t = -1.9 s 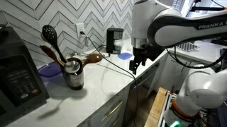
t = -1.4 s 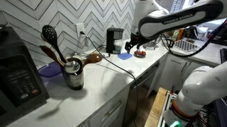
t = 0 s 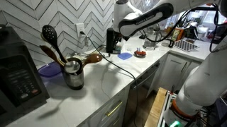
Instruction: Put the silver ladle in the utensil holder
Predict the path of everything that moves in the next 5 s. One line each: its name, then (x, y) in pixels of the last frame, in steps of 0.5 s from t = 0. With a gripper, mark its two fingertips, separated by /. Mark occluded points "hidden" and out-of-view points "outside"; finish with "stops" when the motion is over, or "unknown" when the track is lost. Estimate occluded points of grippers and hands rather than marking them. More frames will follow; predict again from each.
silver ladle: (84, 55) (84, 55) (84, 55) (84, 55) (84, 55) (84, 55) (85, 55) (89, 55) (92, 55) stops
gripper: (120, 42)/(115, 48) (110, 42)/(109, 48) (99, 44)/(99, 51) (98, 46)/(99, 52) (97, 50)/(97, 56) (95, 54)/(95, 55) (96, 53)/(96, 54) (99, 46)/(99, 47) (108, 44)/(109, 45) (107, 47)/(107, 51) (109, 47)/(109, 53)

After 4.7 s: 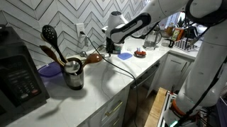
gripper: (108, 48)/(108, 53) (108, 46)/(108, 53) (100, 44)/(99, 51) (92, 46)/(91, 52) (90, 50)/(90, 56) (89, 52)/(88, 55) (89, 55)/(89, 55) (89, 51)/(89, 54) (88, 47)/(87, 53) (87, 49)/(87, 55) (90, 53)/(90, 55)

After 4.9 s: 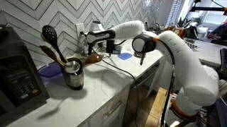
silver ladle: (92, 55) (92, 55) (93, 55) (93, 55) (93, 55) (93, 56) (93, 55) (93, 55) (93, 54) (93, 53) (98, 47)
gripper: (89, 51)/(89, 55) (89, 54)/(89, 56) (91, 52)/(90, 56) (90, 50)/(88, 55) (91, 53)/(89, 56) (92, 55)/(91, 57) (90, 53)/(89, 57) (89, 54)/(89, 57) (90, 56)/(90, 57) (90, 53)/(89, 53) (94, 46)/(94, 47)

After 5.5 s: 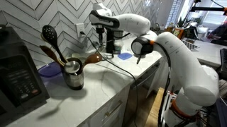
silver ladle: (103, 42) (105, 33) (101, 20) (95, 14) (89, 8) (84, 3) hidden hidden hidden hidden hidden
gripper: (102, 44)/(102, 45) (104, 35)/(104, 36) (100, 22)/(100, 23) (88, 8)/(87, 8) (79, 1)/(78, 1) outside outside outside outside outside outside

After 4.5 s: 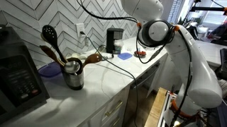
silver ladle: hidden hidden hidden (50, 1) (52, 1) (54, 1) (51, 6) (46, 12) (42, 17) (41, 22) (40, 26)
gripper: outside outside outside outside outside outside outside outside (33, 11)/(34, 10) (34, 16)/(34, 15) (31, 23)/(31, 22)

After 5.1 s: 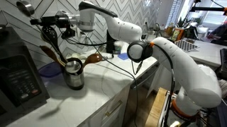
silver ladle: (39, 27) (39, 27) (39, 27) (42, 25) (45, 23) (50, 22) (60, 21) (64, 23) (65, 25) (64, 26) (60, 25)
gripper: (30, 23)/(31, 23) (30, 23)/(31, 23) (31, 23)/(31, 23) (33, 24)/(35, 23) (43, 23)/(45, 23) (41, 15)/(43, 15) (53, 11)/(56, 12) (58, 16)/(61, 16) (58, 19)/(61, 19) (56, 19)/(59, 19) (53, 18)/(56, 18)

